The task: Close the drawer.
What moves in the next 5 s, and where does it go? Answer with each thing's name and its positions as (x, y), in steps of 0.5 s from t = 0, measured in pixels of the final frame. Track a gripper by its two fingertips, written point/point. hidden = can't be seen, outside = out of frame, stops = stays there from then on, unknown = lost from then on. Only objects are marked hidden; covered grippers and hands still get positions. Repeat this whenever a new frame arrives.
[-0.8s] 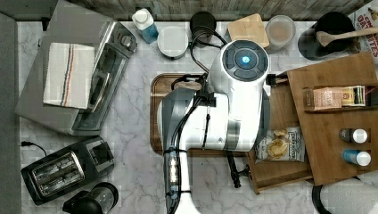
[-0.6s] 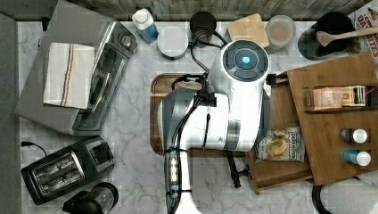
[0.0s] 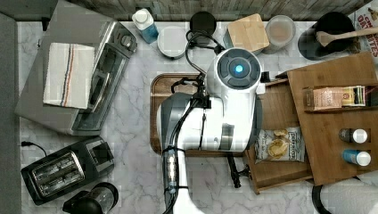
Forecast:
wooden drawer with black handle: (273, 135) (273, 135) (273, 135) (273, 135) (273, 135) (273, 135) (273, 135) (276, 134) (290, 131) (305, 127) (314, 125)
gray bag of potato chips: (279, 144) (279, 144) (279, 144) (279, 144) (279, 144) (279, 144) (279, 144) (282, 144) (296, 140) (309, 137) hidden
gripper: (215, 96)/(211, 93) (208, 109)/(203, 107) (195, 117)/(190, 116) (187, 114)/(182, 114) (195, 121)/(190, 121) (205, 139)/(200, 140) (214, 142)/(210, 143) (224, 142)/(219, 143) (233, 138)/(229, 140) (254, 127)/(250, 129) (275, 125)/(270, 127)

